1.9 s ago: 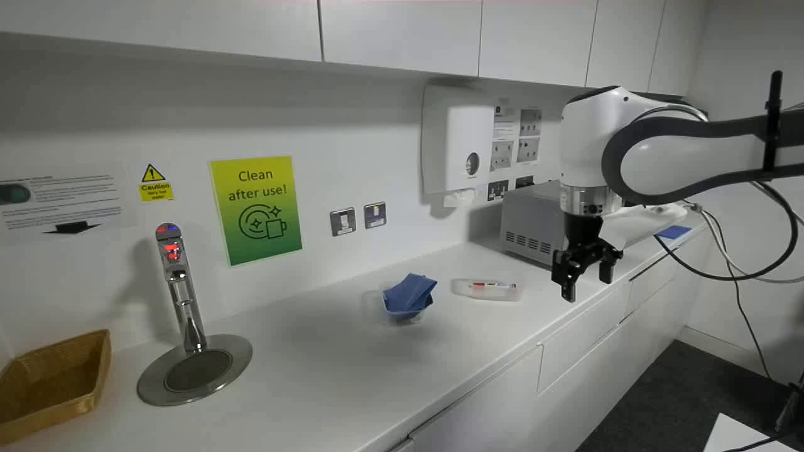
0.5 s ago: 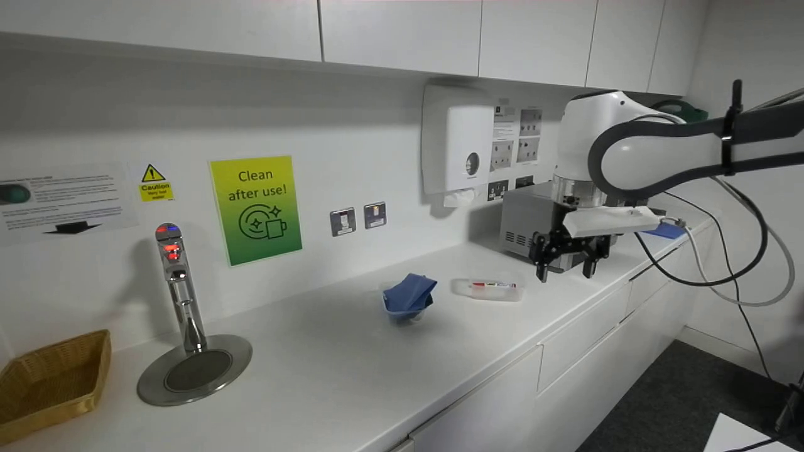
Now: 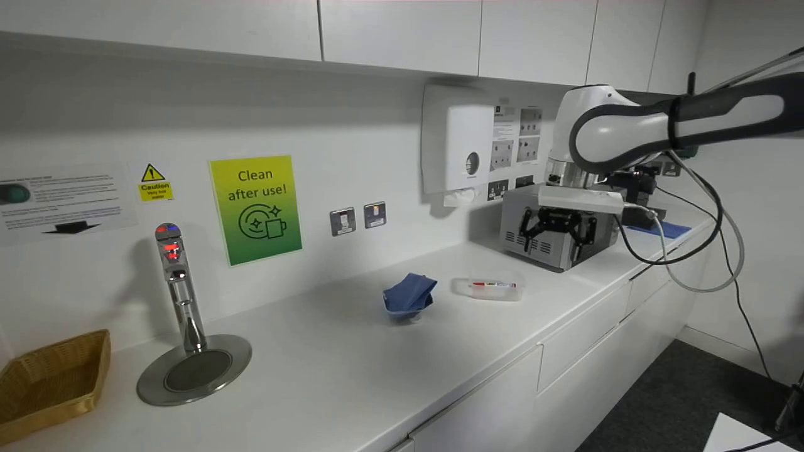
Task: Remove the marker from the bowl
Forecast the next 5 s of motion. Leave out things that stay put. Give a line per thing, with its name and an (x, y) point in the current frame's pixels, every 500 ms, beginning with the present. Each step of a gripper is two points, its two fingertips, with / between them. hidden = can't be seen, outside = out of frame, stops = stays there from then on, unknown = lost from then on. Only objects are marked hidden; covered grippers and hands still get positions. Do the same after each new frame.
gripper: (570, 260)/(529, 254) (561, 255)/(522, 247) (541, 252)/(507, 239) (516, 247)/(494, 233) (506, 245)/(491, 231) (505, 247)/(491, 234) (496, 256)/(485, 244) (487, 261)/(482, 251) (482, 271)/(479, 261) stops

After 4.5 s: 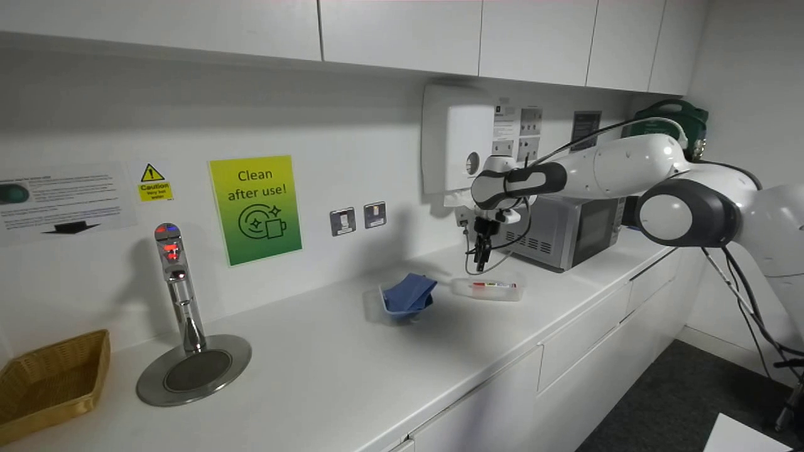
gripper: (480, 272)/(477, 262) (483, 276)/(480, 267) (488, 277)/(485, 269) (494, 281)/(491, 274) (494, 283)/(491, 275) (500, 287)/(498, 279) stops

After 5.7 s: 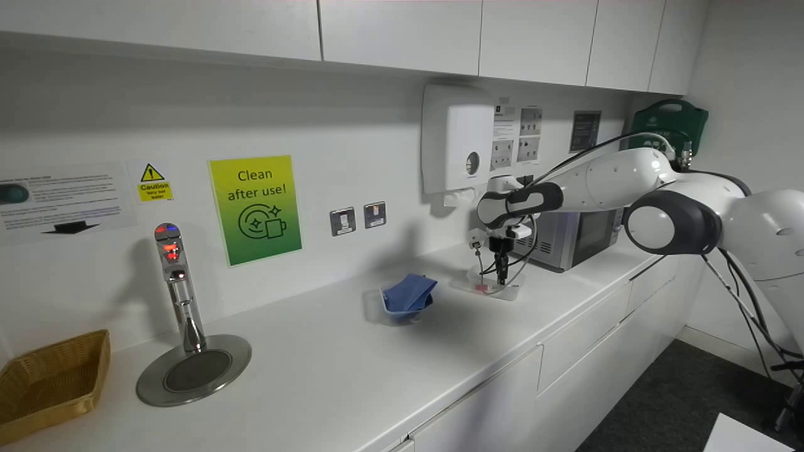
white marker with red cap: (495, 286) (495, 286) (493, 284) (489, 275) (481, 271) (472, 285) (473, 293) (473, 297) (474, 301) stops
gripper: (502, 289)/(501, 285) (502, 289)/(501, 286) (500, 288)/(500, 285) (495, 275)/(494, 272) (487, 270)/(486, 267) (477, 286)/(475, 283) (479, 292)/(475, 289) (481, 295)/(477, 292) (483, 295)/(478, 293) (484, 300)/(479, 298) (485, 303)/(478, 301)

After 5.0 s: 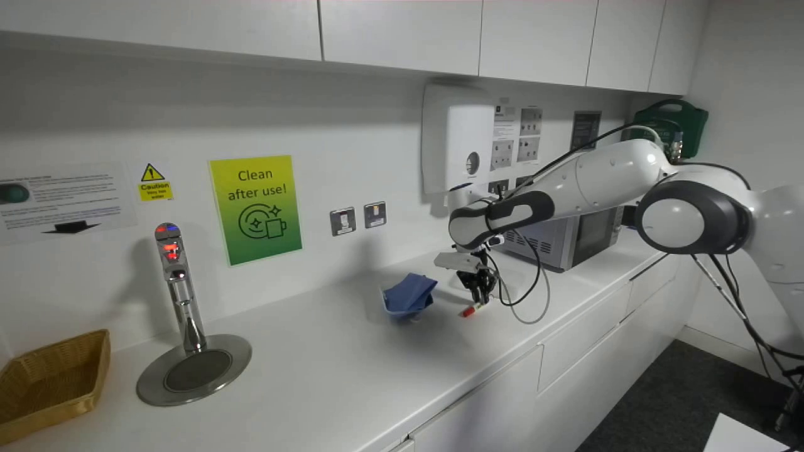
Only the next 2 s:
gripper: (485, 303)/(478, 301) (488, 298)/(468, 292) (488, 283)/(464, 274) (496, 276)/(471, 267) (505, 275)/(478, 267)

